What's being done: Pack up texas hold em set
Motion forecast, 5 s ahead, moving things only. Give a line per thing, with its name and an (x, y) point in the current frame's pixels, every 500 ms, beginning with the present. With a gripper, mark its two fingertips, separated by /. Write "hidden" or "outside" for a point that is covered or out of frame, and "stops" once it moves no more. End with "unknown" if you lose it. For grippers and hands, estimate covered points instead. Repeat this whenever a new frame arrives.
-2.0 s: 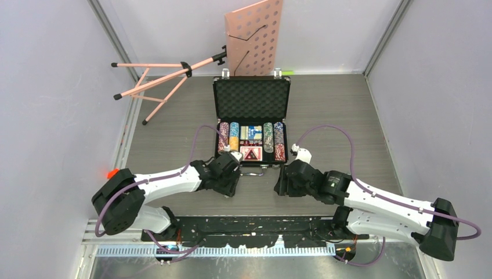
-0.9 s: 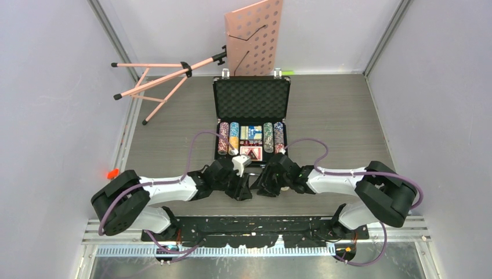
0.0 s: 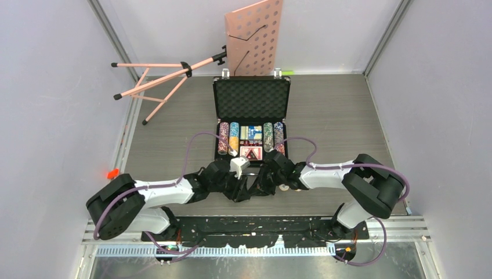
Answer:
grey poker chip: hidden hidden (264, 170) hidden hidden hidden hidden (267, 158) hidden hidden hidden
robot's left gripper: (245, 192)/(250, 196) (242, 185)/(254, 196) (230, 172)/(245, 185) (224, 171)/(240, 183) (216, 169)/(234, 180) (212, 172)/(230, 182) stops
robot's right gripper: (248, 192)/(249, 193) (252, 193)/(252, 193) (268, 168)/(268, 168) (279, 152)/(279, 152) (273, 151)/(273, 151) (273, 147)/(274, 149) (271, 144)/(274, 149) (263, 150)/(273, 153) (264, 157)/(272, 158) stops

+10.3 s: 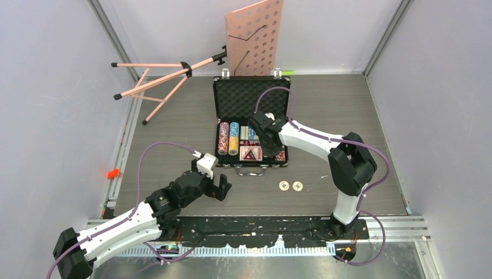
robot's right gripper: (271, 156)/(271, 156) (271, 159)/(271, 159) (271, 152)/(271, 152) (269, 153)/(269, 153) (263, 153)/(272, 150) (267, 154)/(277, 153) (266, 153)/(276, 153) (262, 153)/(271, 153) (266, 155)/(270, 155) (274, 158)/(274, 158) (273, 154)/(273, 154)

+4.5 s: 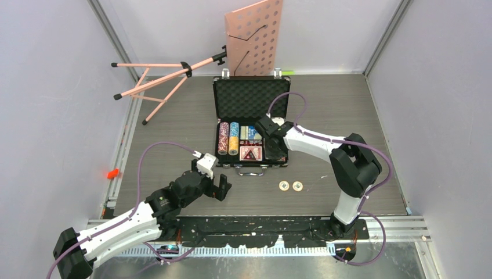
yellow poker chip: (284, 186) (284, 186) (284, 186) (284, 186) (284, 186) (284, 186) (284, 186) (284, 187) (294, 184) (297, 185) (298, 186)
robot's right gripper: (274, 158)/(274, 158) (273, 154)/(273, 154) (273, 151)/(273, 151) (273, 151)/(276, 150) (279, 173)/(298, 172) (278, 181)/(294, 180) (277, 185)/(288, 183) (280, 185)/(289, 184) (291, 178)/(301, 179) (295, 181)/(305, 182) (292, 183)/(307, 185)

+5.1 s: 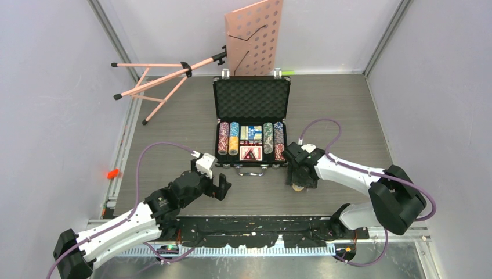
yellow poker chip: (298, 186) (289, 182) (281, 179) (272, 173) (271, 170) (271, 168) (271, 166) hidden hidden hidden hidden
yellow poker chip: (298, 186) (289, 182) (281, 179) (272, 174) (271, 170) (271, 168) (271, 166) hidden hidden hidden hidden
robot's left gripper: (212, 172)/(231, 183) (212, 172)/(231, 183) (218, 174)/(236, 182) (241, 177)/(256, 185) (259, 166)/(272, 171) (265, 165)/(273, 167) (268, 162)/(268, 162) (248, 158)/(248, 159) (231, 153)/(231, 153) (235, 153)/(235, 153) (229, 146)/(234, 153)
robot's right gripper: (292, 184)/(307, 186) (291, 184)/(301, 186) (284, 183)/(294, 185) (270, 169)/(277, 174) (267, 161)/(272, 168) (268, 161)/(273, 168) (268, 160)/(273, 168) (282, 159)/(294, 172) (291, 164)/(307, 173) stops

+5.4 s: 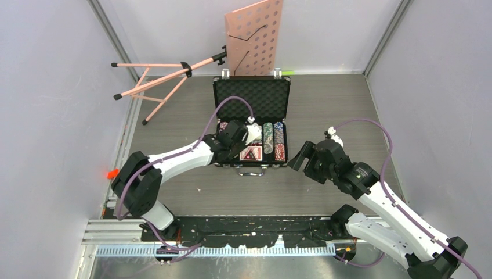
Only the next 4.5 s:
black poker case: (251, 122) (251, 122) (251, 122) (251, 122) (252, 130) (252, 139) (252, 143) stops
robot's left gripper: (228, 141)/(233, 148) (221, 144)/(230, 150) (214, 162)/(227, 165) (214, 166)/(228, 168) (213, 162)/(226, 165) (223, 168)/(235, 171) (219, 168)/(227, 169) (223, 165)/(224, 165) (224, 171)/(224, 171) (224, 171)/(225, 171)
robot's right gripper: (289, 164)/(305, 172) (296, 149)/(314, 158) (302, 92)/(313, 101) (290, 71)/(292, 73) (275, 108)/(276, 109) (273, 146)/(273, 147) (277, 150)/(277, 150) stops

